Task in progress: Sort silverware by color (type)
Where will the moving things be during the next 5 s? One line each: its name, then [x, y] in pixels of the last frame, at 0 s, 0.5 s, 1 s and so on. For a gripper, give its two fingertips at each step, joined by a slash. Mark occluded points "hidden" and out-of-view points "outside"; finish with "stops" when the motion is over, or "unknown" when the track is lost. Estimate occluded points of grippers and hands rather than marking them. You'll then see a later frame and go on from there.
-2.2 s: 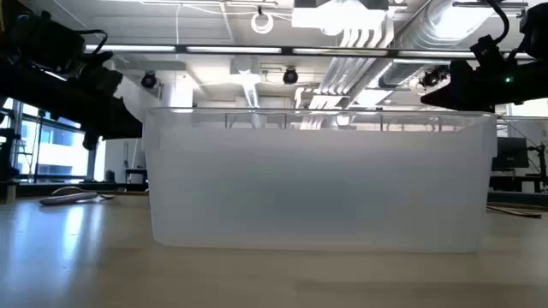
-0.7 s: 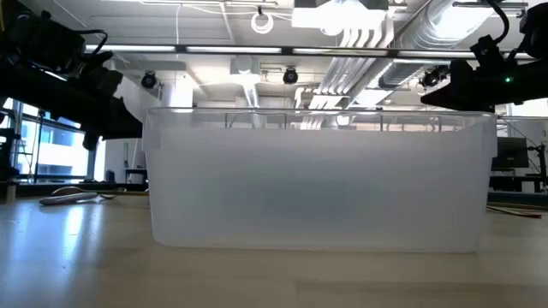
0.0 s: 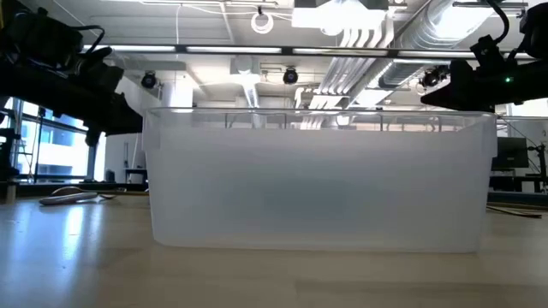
robot's left gripper: [154, 129]/[154, 129] [157, 123]/[157, 123] [159, 120]/[159, 120] [159, 119]/[159, 119] [161, 112]/[161, 112] [159, 118]/[159, 118] [159, 119]/[159, 119] [159, 119]/[159, 119] [159, 120]/[159, 119] [159, 121]/[159, 121] [160, 115]/[160, 115]
robot's right gripper: [422, 101]/[422, 101] [422, 101]/[422, 101] [423, 84]/[423, 84] [420, 71]/[421, 72] [395, 120]/[401, 122] [370, 143]/[373, 144] [394, 180]/[393, 179] [400, 199]/[397, 196] [399, 200]/[399, 200] [375, 164]/[375, 164] [301, 125]/[301, 125]

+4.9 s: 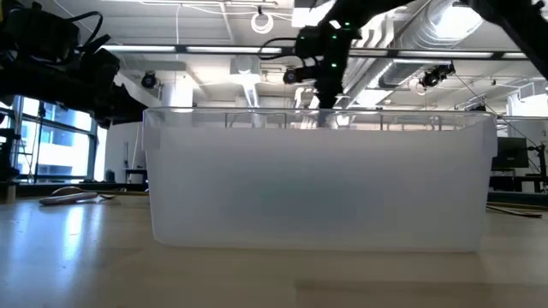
robot's left gripper: [160, 116]/[160, 116] [160, 114]/[160, 114] [160, 114]/[160, 114] [158, 123]/[158, 123] [152, 137]/[152, 137] [160, 118]/[160, 118] [167, 85]/[167, 85] [175, 113]/[175, 113] [157, 147]/[155, 146] [142, 176]/[135, 175] [129, 200]/[122, 202]
robot's right gripper: [315, 124]/[315, 124] [284, 154]/[284, 154] [283, 163]/[283, 163] [284, 175]/[285, 175] [283, 133]/[284, 133] [250, 115]/[250, 115] [262, 95]/[262, 95] [330, 79]/[330, 79] [354, 88]/[354, 88] stops

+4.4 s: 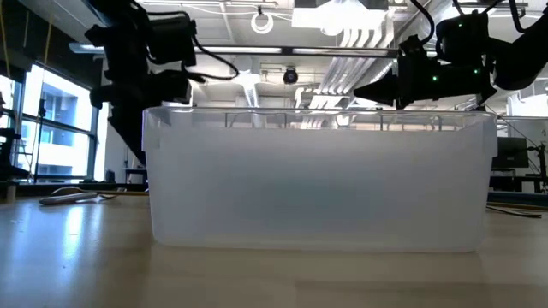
metal spoon with grey handle: [76, 198] [69, 198] [62, 198] [56, 198] stops
thin gold spoon: [106, 192] [107, 185] [109, 177] [131, 163] [235, 129] [298, 108] hidden hidden hidden hidden hidden
robot's left gripper: [152, 167]/[146, 166] [132, 197]/[124, 199] [126, 200]/[125, 200] [157, 161]/[157, 161] [258, 108]/[259, 108] [315, 110]/[315, 110] [324, 152]/[324, 152] [317, 160]/[316, 160] [317, 156]/[315, 156] [298, 122]/[298, 122] [195, 110]/[195, 110]

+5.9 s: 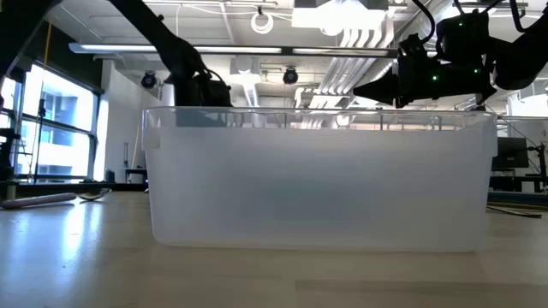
large spoon with thick handle: hidden hidden hidden hidden hidden [228, 59] [304, 81] [330, 143] [346, 198] [355, 232] [355, 232]
robot's left gripper: [192, 173]/[191, 174] [185, 190]/[180, 193] [183, 192]/[183, 192] [194, 160]/[193, 160] [187, 100]/[186, 100] [265, 35]/[265, 32] [299, 98]/[300, 97] [325, 120]/[325, 120] [352, 94]/[352, 94] [353, 56]/[353, 56] [284, 64]/[284, 64]
robot's right gripper: [354, 91]/[354, 91] [354, 92]/[354, 92] [354, 92]/[354, 92] [354, 92]/[354, 92] [354, 90]/[354, 90] [354, 92]/[354, 92] [354, 92]/[354, 92] [354, 93]/[354, 93] [354, 97]/[354, 97] [346, 84]/[346, 84] [324, 40]/[324, 40]

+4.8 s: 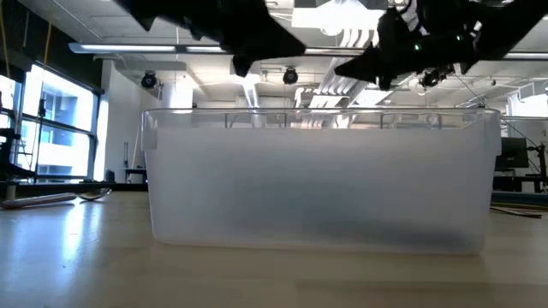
slim gold utensil: [507, 205] [507, 205] [507, 205] [507, 205] [507, 205] [507, 205] [507, 205] [507, 205] [495, 196] [483, 186] [433, 159]
robot's left gripper: [305, 52]/[305, 52] [277, 76]/[277, 76] [275, 81]/[275, 81] [257, 88]/[257, 88] [251, 92]/[251, 92] [238, 96]/[238, 96] [236, 99]/[236, 99] [234, 100]/[234, 100] [233, 102]/[233, 102] [231, 103]/[231, 103] [228, 105]/[228, 105]
robot's right gripper: [334, 68]/[334, 68] outside [315, 13]/[315, 13] [353, 102]/[353, 102] [448, 149]/[447, 150] [482, 175]/[479, 175] [492, 200]/[490, 198] [505, 215]/[501, 212] [500, 215]/[500, 214] [482, 202]/[482, 202] [462, 166]/[462, 165]

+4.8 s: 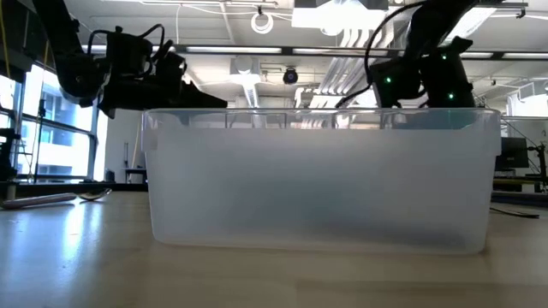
slim gold utensil: [475, 181] [369, 127] hidden hidden hidden hidden hidden hidden hidden hidden hidden
robot's left gripper: [229, 104]/[229, 104] [228, 106]/[228, 106] [226, 109]/[226, 109] [225, 110]/[225, 110] [225, 112]/[225, 112] [224, 113]/[224, 113] [224, 113]/[224, 113] [224, 113]/[224, 113] [225, 112]/[225, 112] [224, 118]/[224, 118] [225, 122]/[225, 122]
robot's right gripper: [479, 183]/[479, 183] [382, 131]/[382, 131] [293, 138]/[293, 138] [299, 166]/[299, 166] [309, 176]/[309, 176] [310, 173]/[312, 174] [297, 144]/[297, 144] [392, 104]/[392, 104] outside outside outside

